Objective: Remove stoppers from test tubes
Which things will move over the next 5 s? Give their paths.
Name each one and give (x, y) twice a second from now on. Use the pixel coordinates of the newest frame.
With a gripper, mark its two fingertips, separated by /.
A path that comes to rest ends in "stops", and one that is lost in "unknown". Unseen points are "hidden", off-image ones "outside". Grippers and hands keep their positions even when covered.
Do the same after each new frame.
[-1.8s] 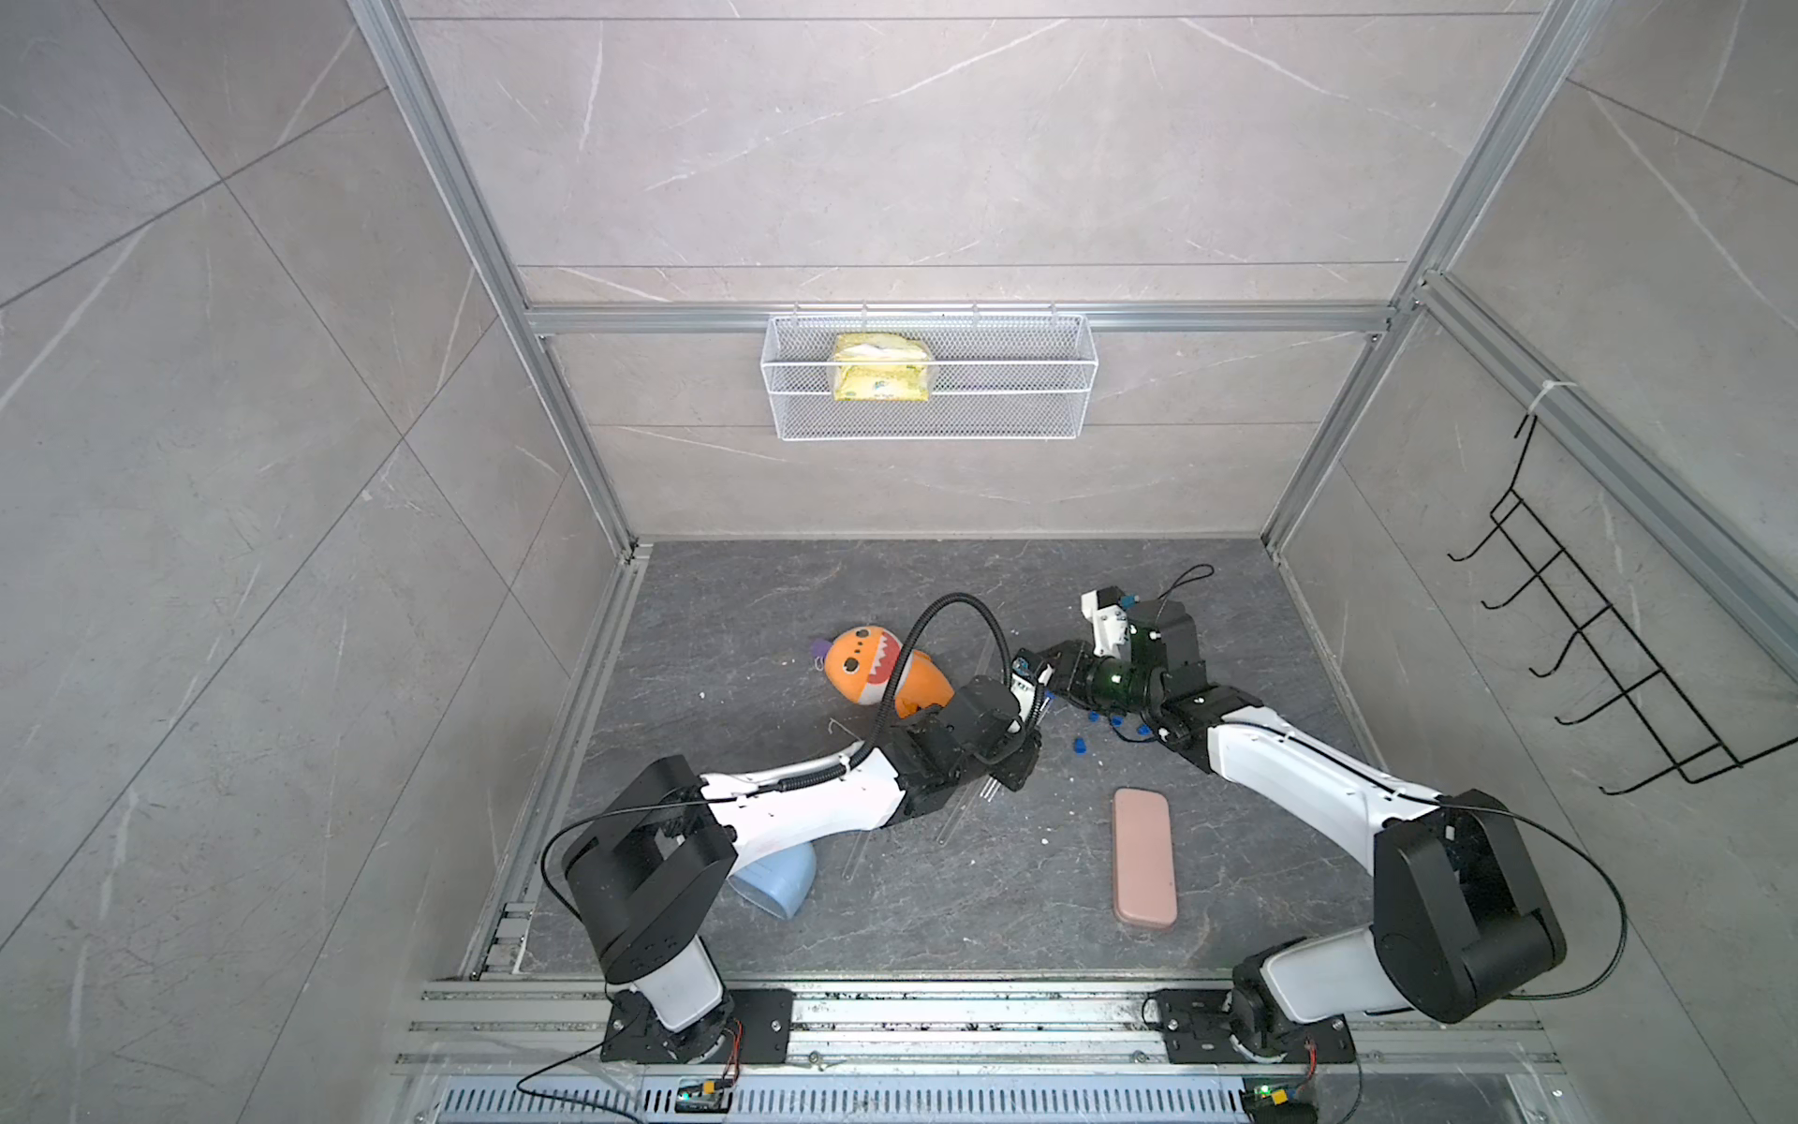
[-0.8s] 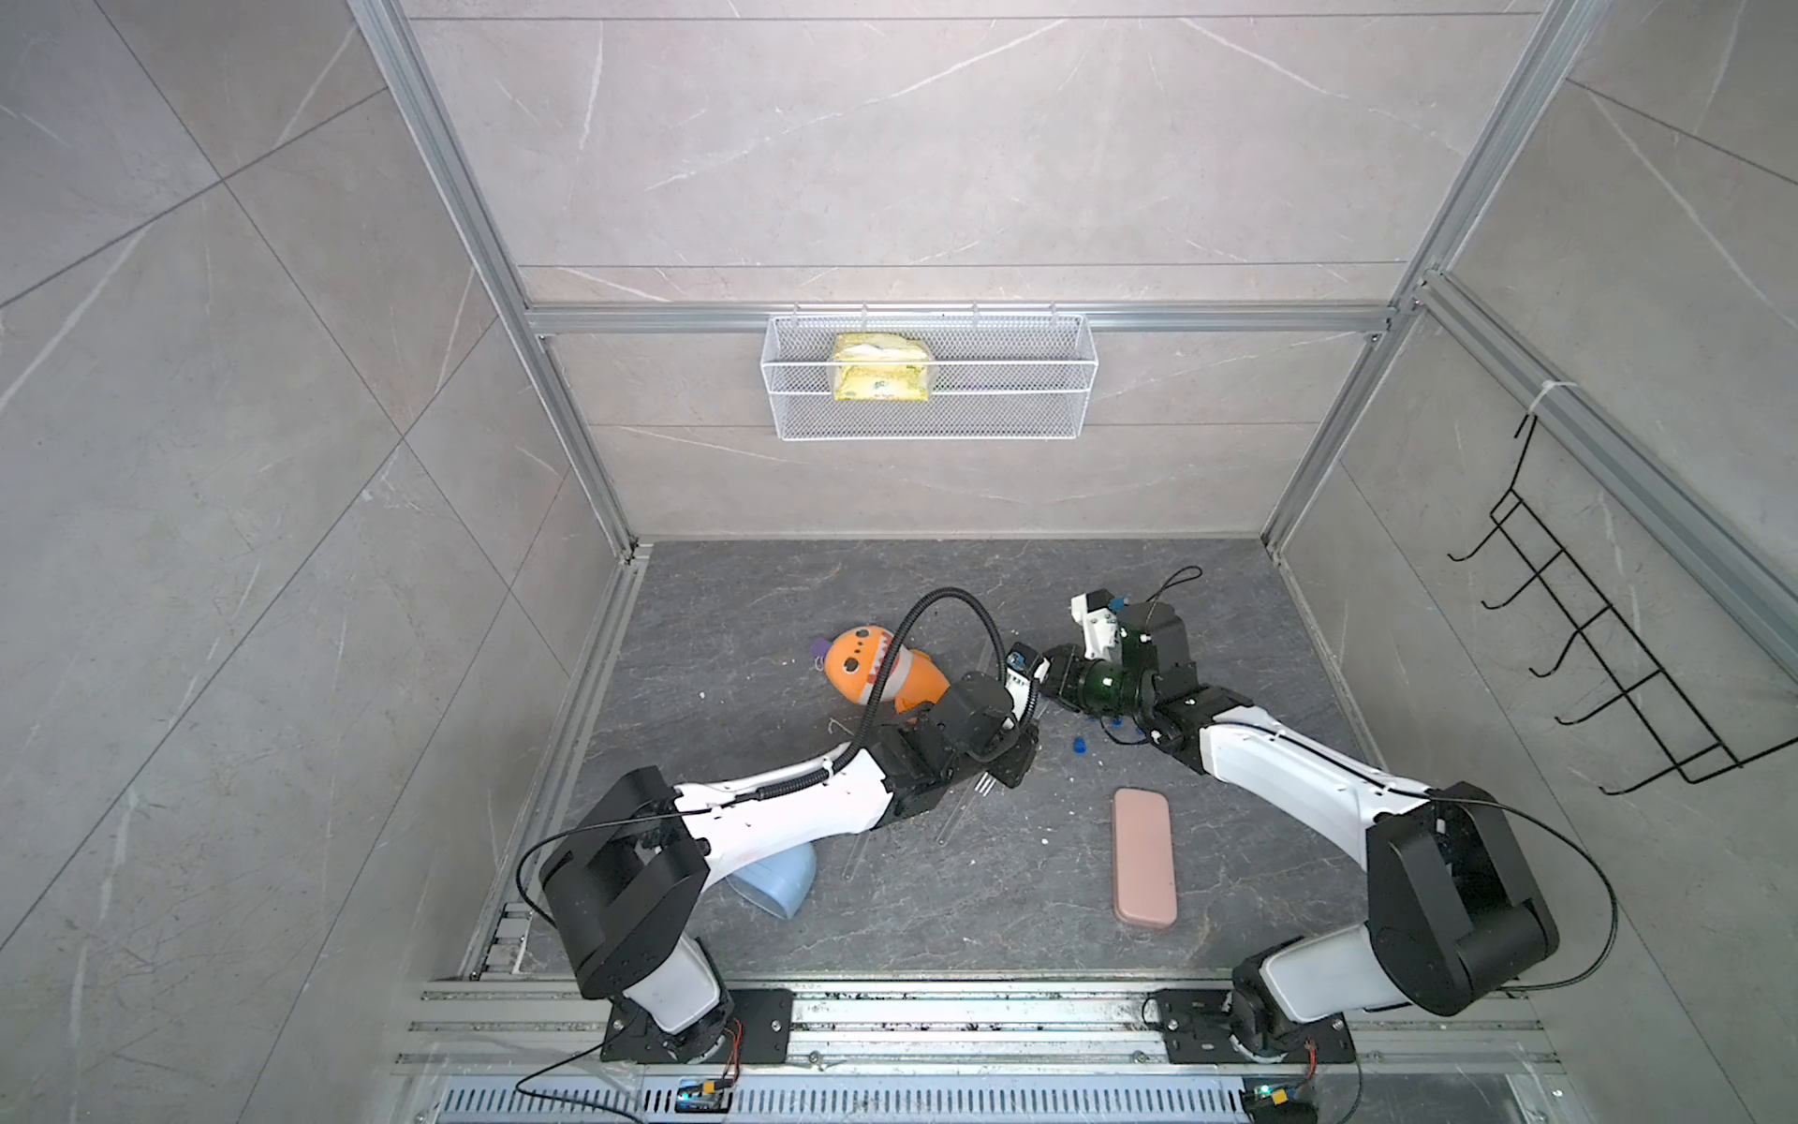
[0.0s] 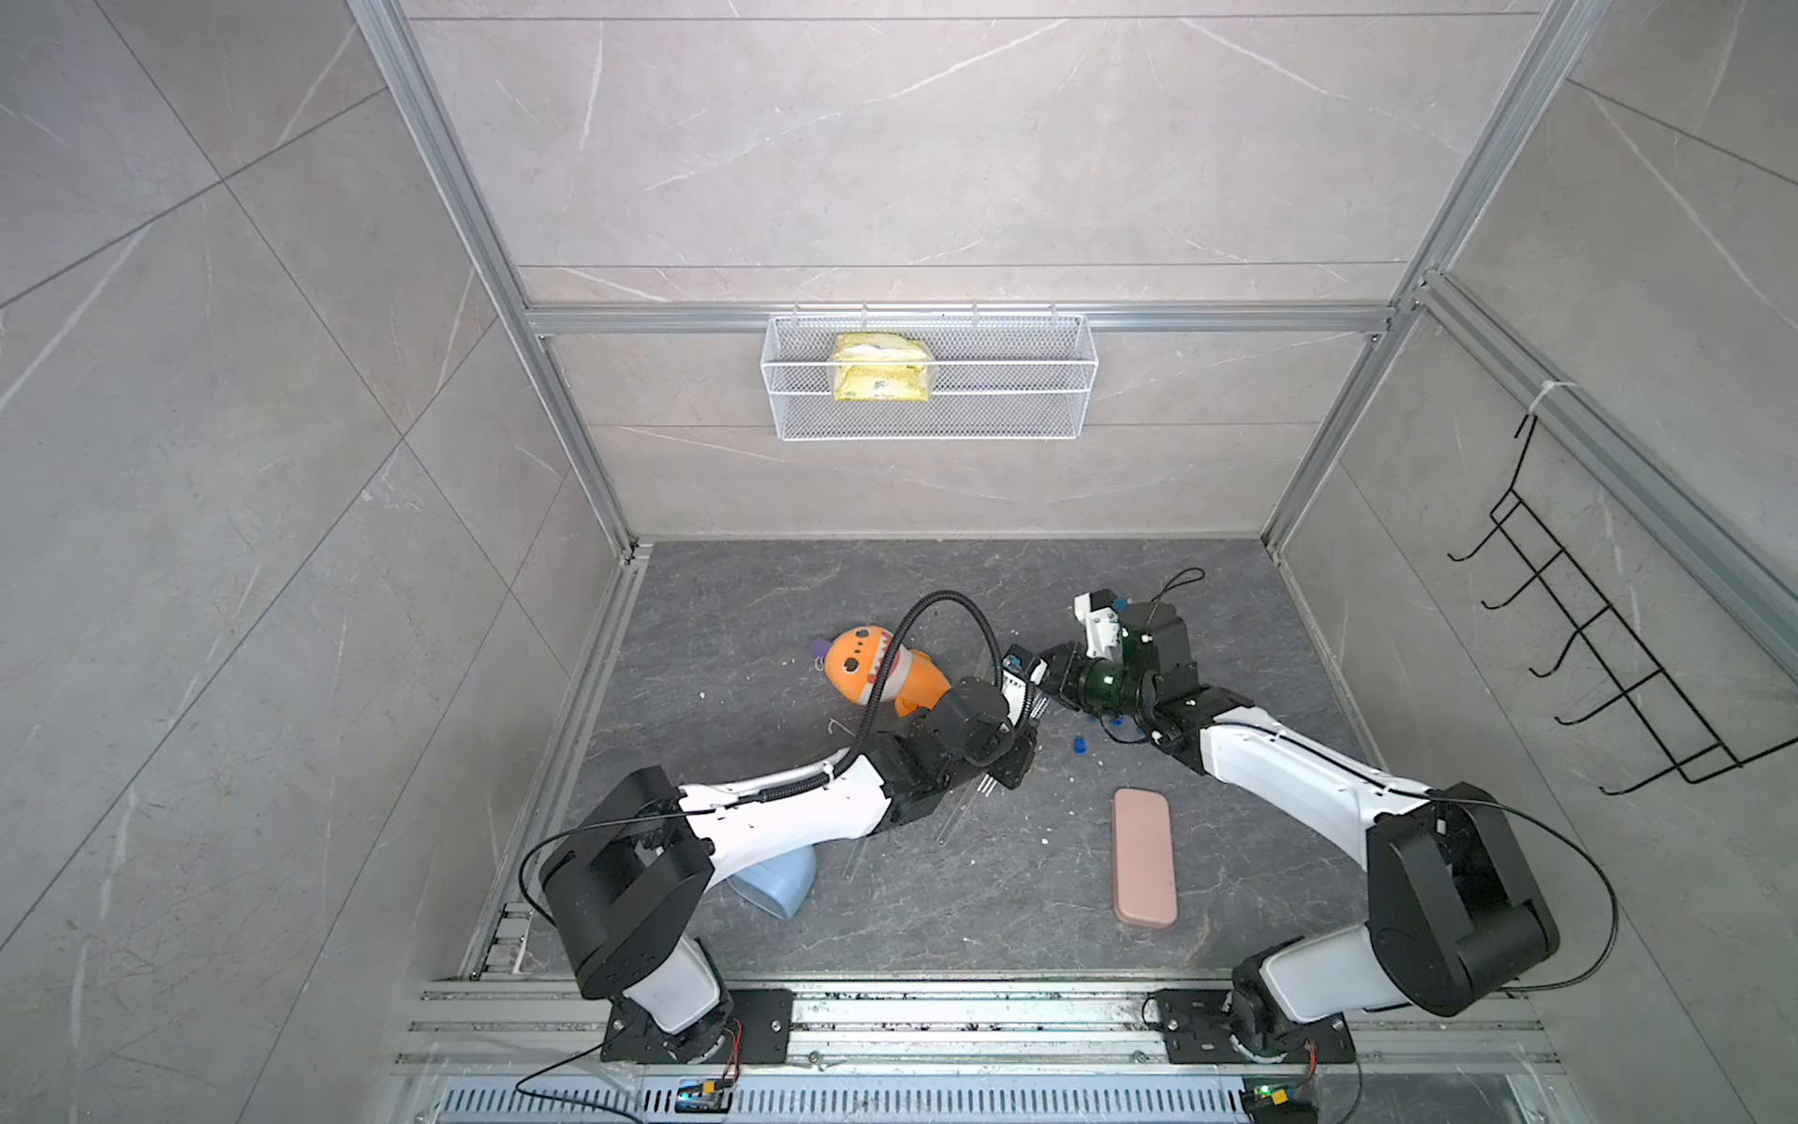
clear test tube: (1011, 747) (1013, 747) (1012, 751) (1006, 773) (1007, 796) stops
robot's left gripper: (1027, 719)/(1034, 724) (1029, 715)/(1037, 719) (1029, 723)/(1036, 728) (1022, 737)/(1029, 742) (1024, 778)/(1031, 782) (1025, 785)/(1038, 793) (1017, 780)/(1042, 796) (1006, 712)/(1037, 730) (970, 723)/(1002, 741) stops
robot's right gripper: (1019, 664)/(1024, 668) (1023, 658)/(1027, 662) (1029, 660)/(1034, 663) (1052, 650)/(1058, 653) (1113, 638)/(1119, 641) (1120, 661)/(1127, 665) (1120, 664)/(1126, 668) (1124, 662)/(1130, 666) (1133, 669)/(1140, 673) (1138, 684)/(1148, 689) (1131, 690)/(1146, 696)

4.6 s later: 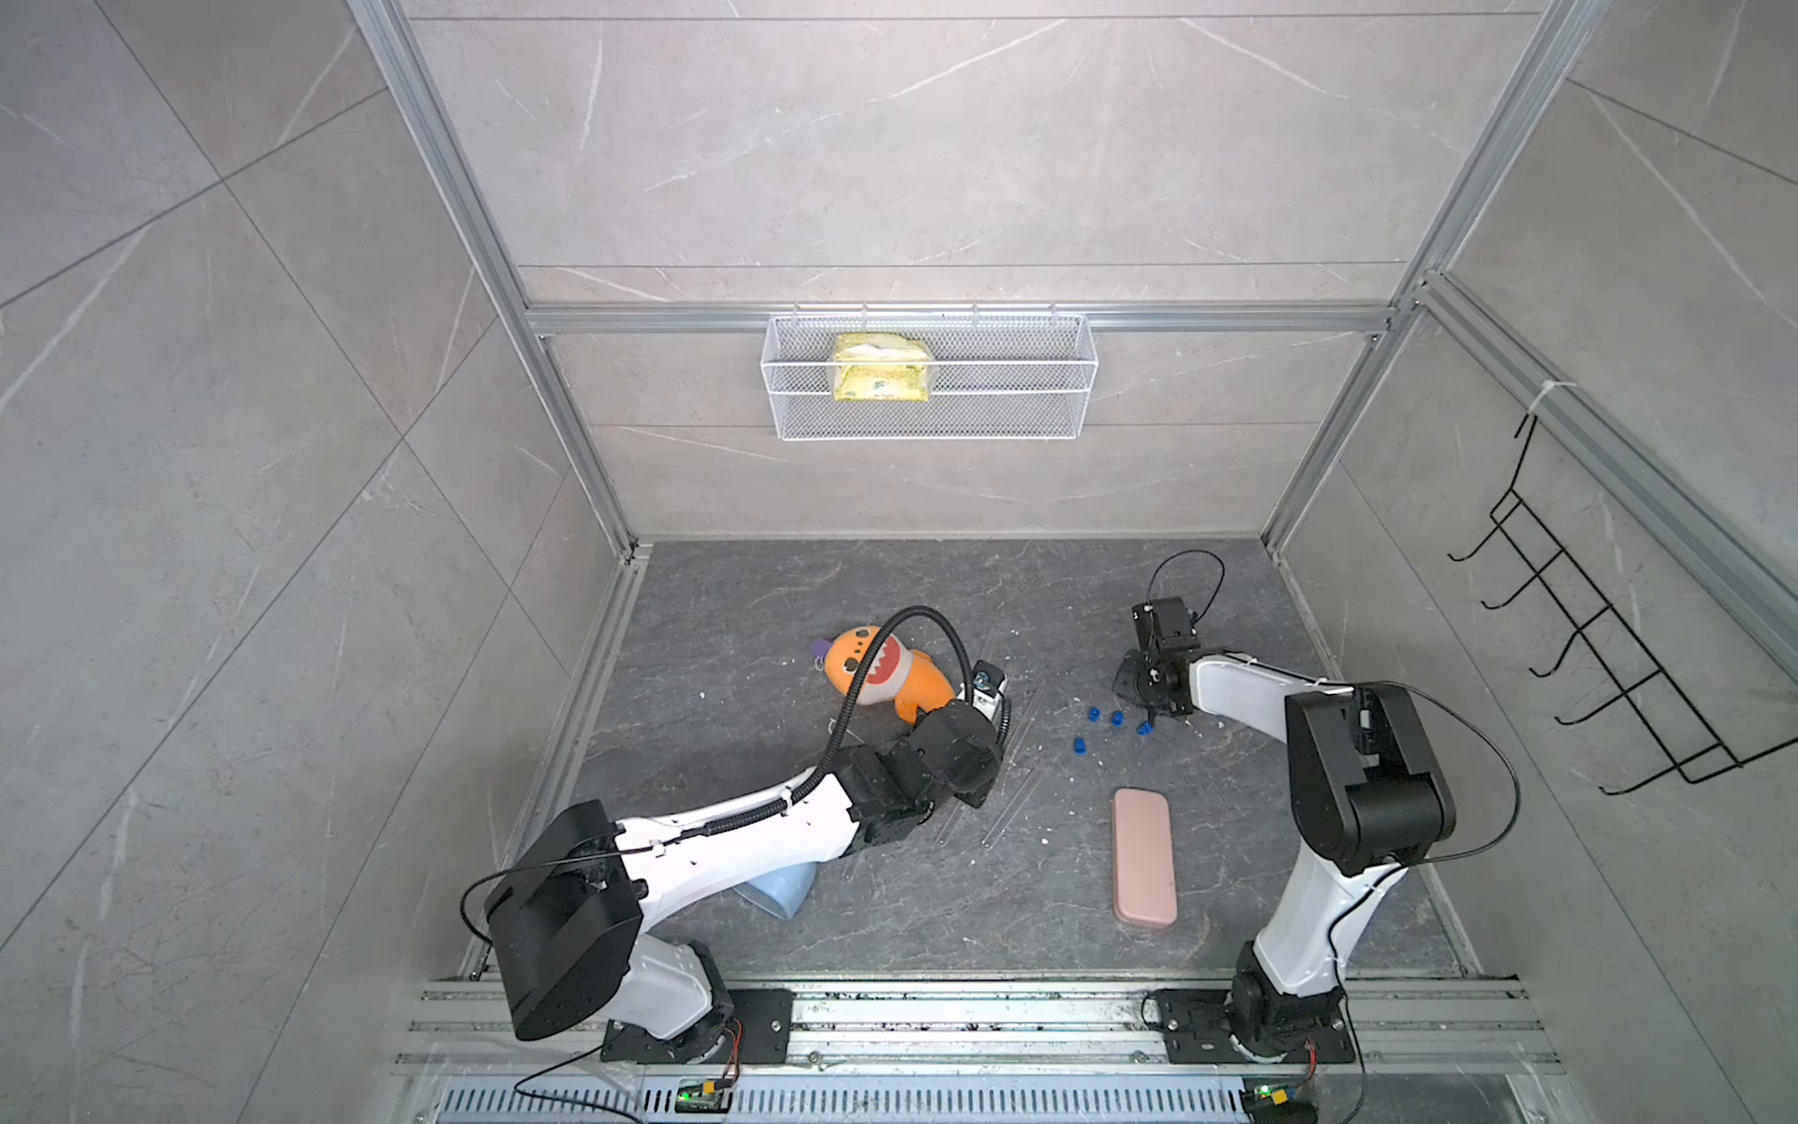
clear test tube: hidden hidden (885, 801) (885, 801) (885, 801) (885, 801) (888, 802) (904, 799) (978, 778) (1015, 759) (1037, 747)
robot's left gripper: (964, 727)/(997, 745) (962, 726)/(995, 744) (890, 722)/(925, 731) (844, 776)/(879, 779) (864, 793)/(889, 796) (871, 795)/(885, 796) (874, 795)/(882, 796) (904, 769)/(912, 771) (1003, 736)/(1011, 741) (1052, 730)/(1059, 736) (1056, 724)/(1063, 730)
robot's right gripper: (1137, 687)/(1147, 691) (1131, 690)/(1146, 697) (1139, 630)/(1162, 639) (1128, 650)/(1153, 658) (1118, 652)/(1144, 660) (1113, 655)/(1139, 662) (1110, 656)/(1136, 663) (1104, 644)/(1129, 652) (1077, 657)/(1095, 667) (1061, 667)/(1075, 678) (1054, 670)/(1064, 679)

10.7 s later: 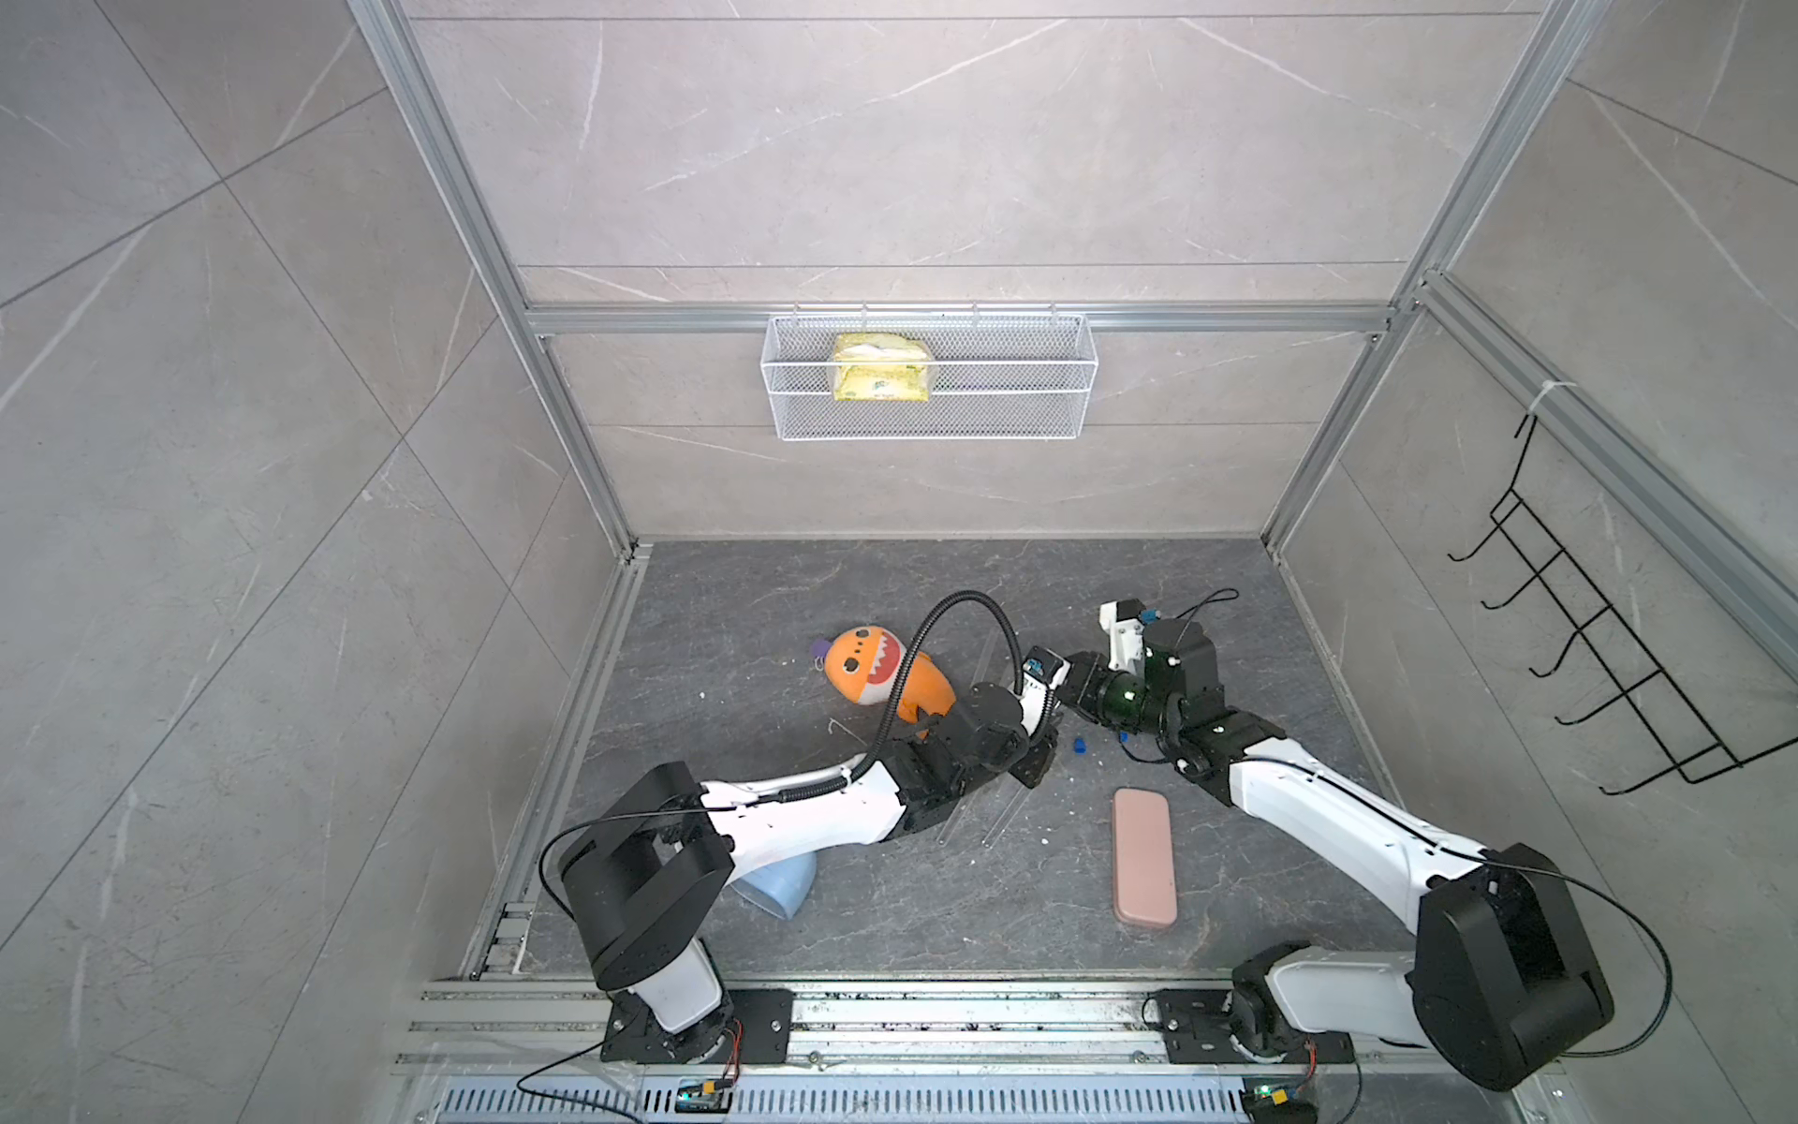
clear test tube: (1037, 739) (1037, 739) (1037, 739) (1035, 739) (1026, 742) (1009, 751) (978, 773) (909, 809) stops
robot's left gripper: (1052, 711)/(1059, 717) (1052, 711)/(1059, 717) (1052, 711)/(1059, 717) (1049, 715)/(1057, 721) (1045, 713)/(1052, 718) (1027, 716)/(1034, 720) (999, 728)/(1006, 732) (915, 756)/(922, 759) (920, 764)/(928, 766) (912, 756)/(940, 765) (913, 719)/(945, 730)
robot's right gripper: (1036, 669)/(1044, 675) (1038, 669)/(1044, 673) (1038, 669)/(1044, 672) (1038, 672)/(1043, 676) (1037, 672)/(1043, 675) (1052, 657)/(1057, 661) (1089, 642)/(1095, 645) (1135, 661)/(1142, 665) stops

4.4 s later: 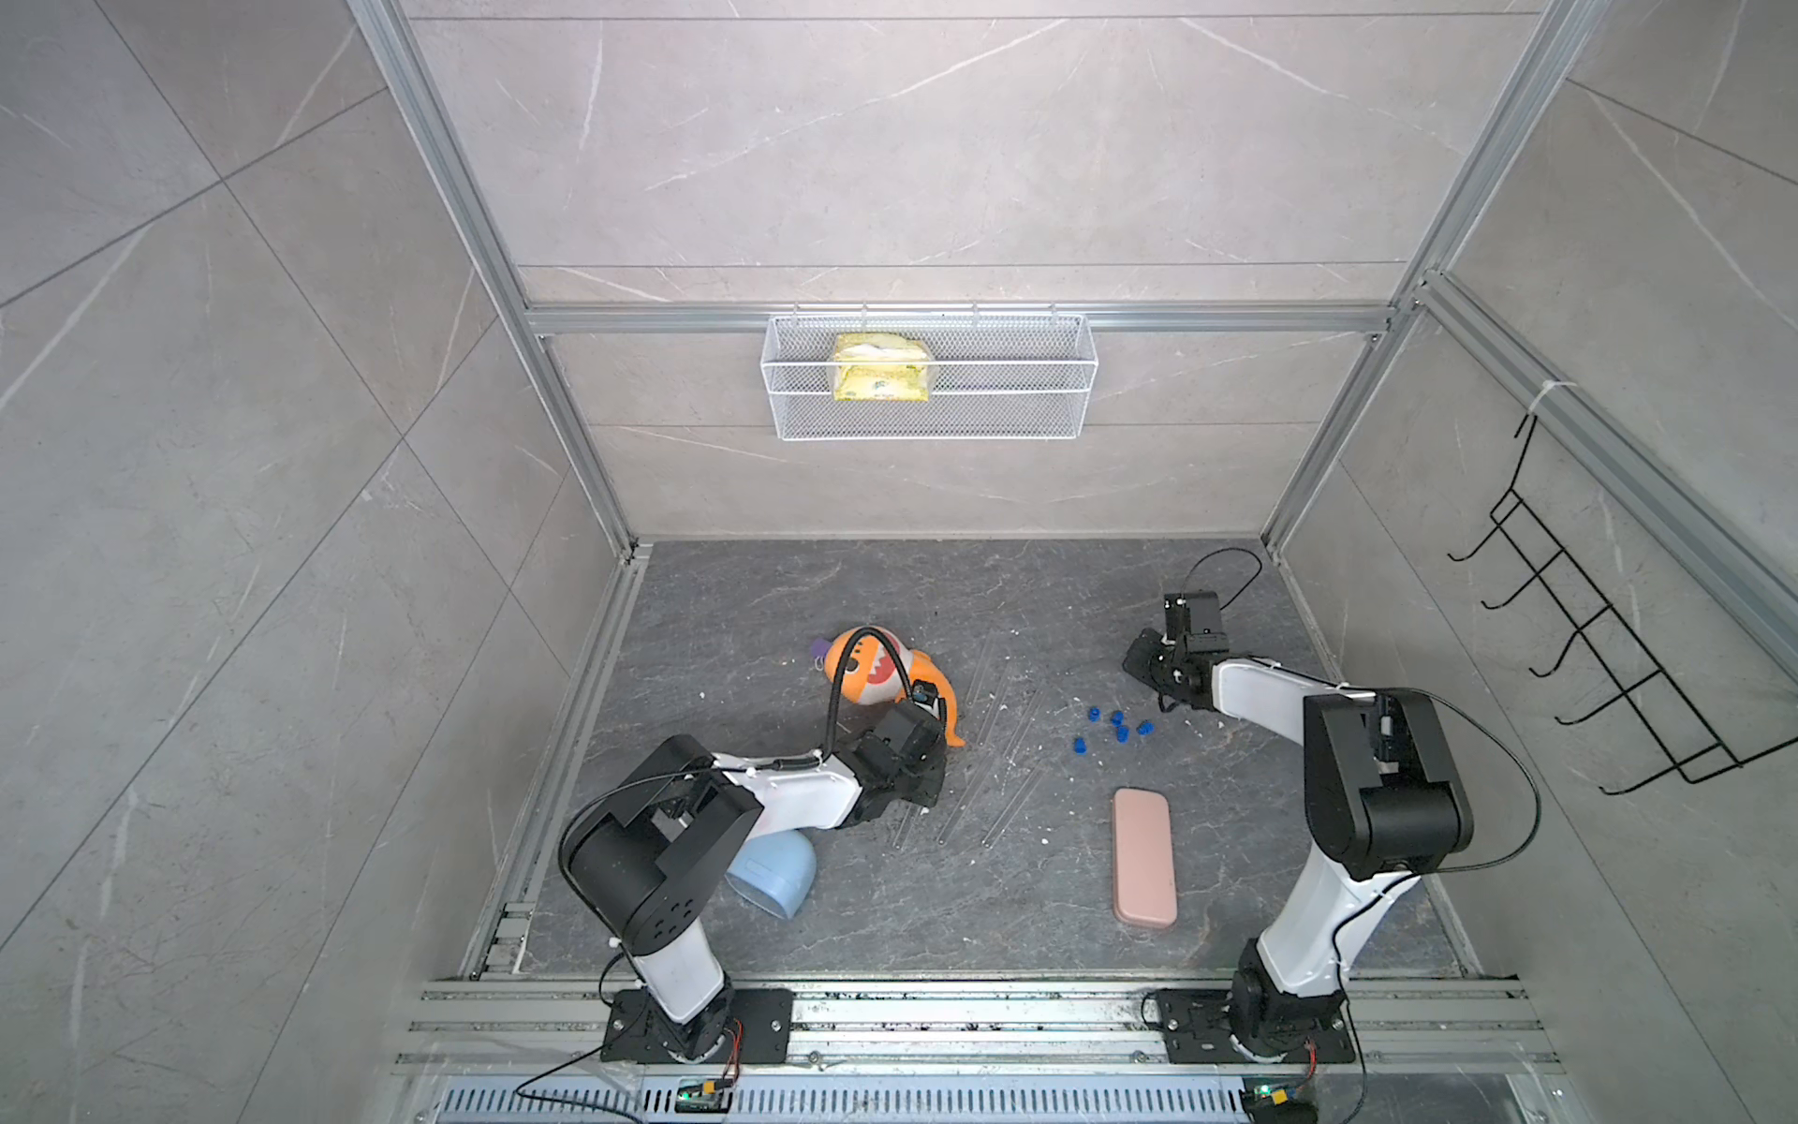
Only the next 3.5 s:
robot's left gripper: (913, 760)/(939, 769) (914, 726)/(946, 736) (908, 711)/(942, 722) (905, 708)/(939, 718) (793, 699)/(835, 701) (670, 731)/(713, 716) (655, 756)/(697, 739) (669, 717)/(735, 703)
robot's right gripper: (1138, 659)/(1144, 662) (1142, 658)/(1148, 662) (1142, 666)/(1151, 673) (1139, 669)/(1154, 679) (1163, 660)/(1195, 670) (1162, 673)/(1202, 677) stops

